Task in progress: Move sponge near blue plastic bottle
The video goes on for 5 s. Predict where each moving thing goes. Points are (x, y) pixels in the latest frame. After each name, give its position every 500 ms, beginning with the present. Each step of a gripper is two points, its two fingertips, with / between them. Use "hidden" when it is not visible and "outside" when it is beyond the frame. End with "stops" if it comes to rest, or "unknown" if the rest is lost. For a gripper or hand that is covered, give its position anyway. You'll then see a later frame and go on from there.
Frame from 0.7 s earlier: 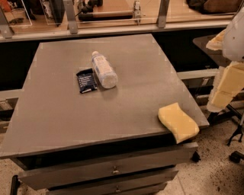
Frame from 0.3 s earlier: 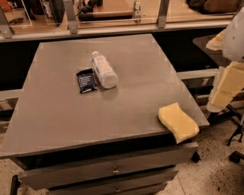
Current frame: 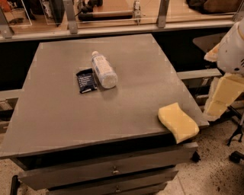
yellow sponge: (178, 122) (178, 122) (179, 121) (179, 120) (180, 118) (180, 118) (182, 118) (181, 95) (177, 78) (170, 66) (160, 56)
robot gripper: (209, 118)/(206, 58) (196, 136)/(194, 80) (189, 141)/(189, 92) (186, 139)/(186, 99) (183, 137)/(183, 106) (184, 134)/(184, 109) (187, 133)/(185, 108) (185, 109)/(185, 85) (181, 90)/(181, 69) (174, 77)/(173, 58) (163, 67)/(163, 49)

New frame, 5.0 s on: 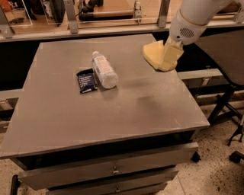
yellow sponge: (160, 56) (156, 57) (152, 59) (148, 62) (145, 64) (138, 62) (135, 60) (133, 59) (132, 59) (133, 59) (132, 63)
robot gripper: (163, 67)/(163, 49) (158, 68)/(159, 51) (154, 69)/(155, 54) (150, 72)/(151, 56) (146, 74)/(148, 59) (139, 71)/(141, 56) (136, 70)/(138, 55) (135, 69)/(136, 54) (133, 69)/(135, 53) (132, 71)/(136, 49) (130, 76)/(138, 43)

